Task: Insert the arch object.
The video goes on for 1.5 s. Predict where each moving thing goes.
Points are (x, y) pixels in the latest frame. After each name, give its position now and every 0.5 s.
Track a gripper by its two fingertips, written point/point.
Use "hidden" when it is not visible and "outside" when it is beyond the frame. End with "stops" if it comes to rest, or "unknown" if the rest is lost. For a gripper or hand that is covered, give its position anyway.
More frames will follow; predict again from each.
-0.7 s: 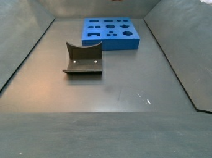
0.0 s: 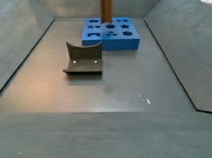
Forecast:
brown arch-shaped peg: (106, 9) (98, 15) (92, 17) (91, 20)
robot gripper: outside (90, 1)/(106, 1) (83, 9)/(100, 8) (83, 16)/(98, 15)

